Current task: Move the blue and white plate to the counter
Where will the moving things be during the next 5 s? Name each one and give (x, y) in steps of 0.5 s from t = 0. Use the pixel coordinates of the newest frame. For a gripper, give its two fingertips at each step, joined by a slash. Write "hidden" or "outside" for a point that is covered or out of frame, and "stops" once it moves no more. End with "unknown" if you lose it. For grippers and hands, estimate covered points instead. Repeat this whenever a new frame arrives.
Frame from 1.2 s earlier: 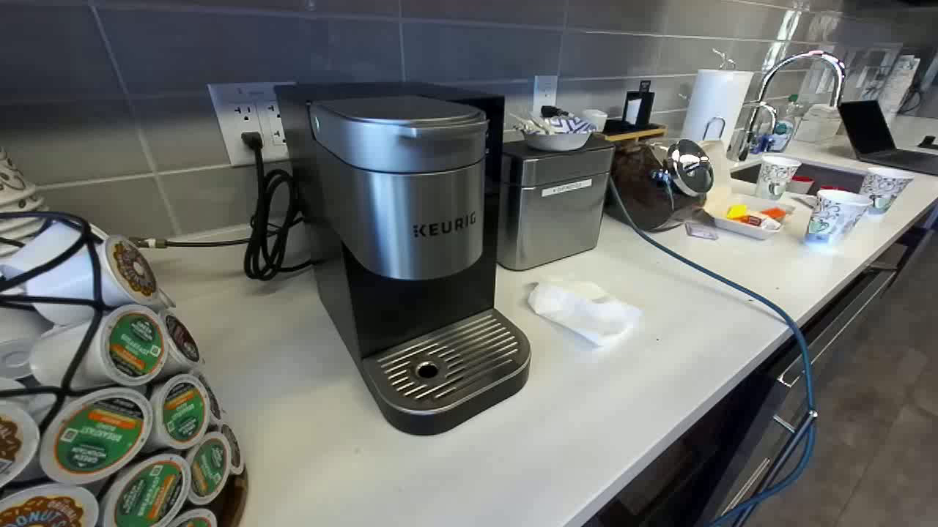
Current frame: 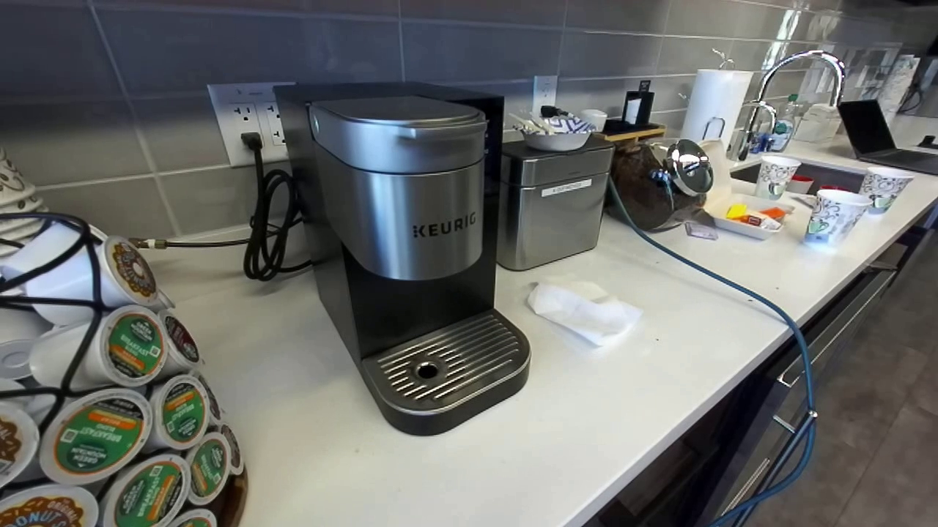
gripper: outside (931, 85)/(882, 40) (799, 100)/(757, 41) (770, 109)/(732, 49) (730, 94)/(708, 26) (707, 109)/(688, 44) (707, 108)/(688, 42) (703, 111)/(683, 46) (662, 111)/(642, 49) (632, 128)/(611, 73) (625, 116)/(606, 60)

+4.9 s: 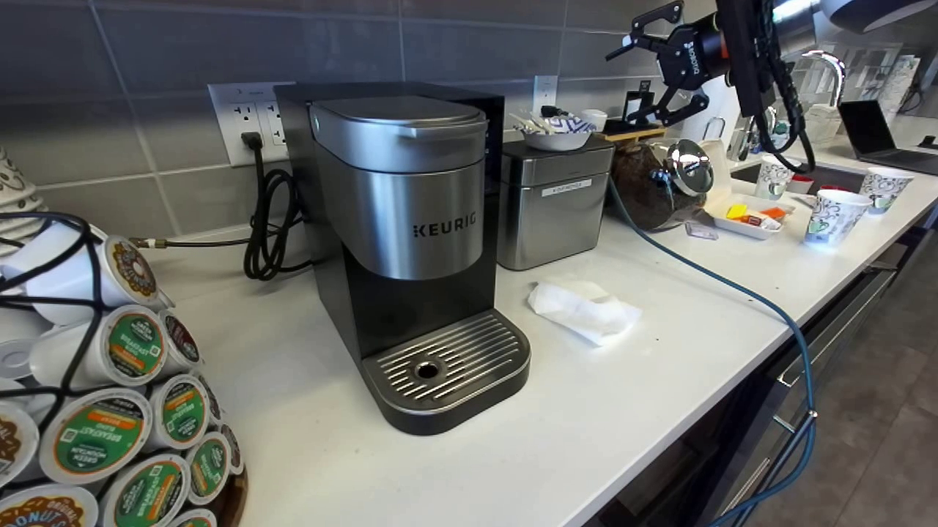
blue and white paper plate: (555, 133) (555, 133) (548, 131) (550, 132) (554, 133) (624, 153) (683, 205) (686, 241) (676, 256) (667, 272) (668, 291)
gripper: (627, 116)/(608, 60) (610, 138)/(591, 89) (586, 127)/(576, 101) (580, 125)/(579, 124) (592, 124)/(592, 123) (681, 132)/(681, 131) (737, 195)/(736, 194) (737, 219)/(737, 218) (727, 239)/(726, 238) (708, 262)/(708, 261) (716, 290)/(705, 276)

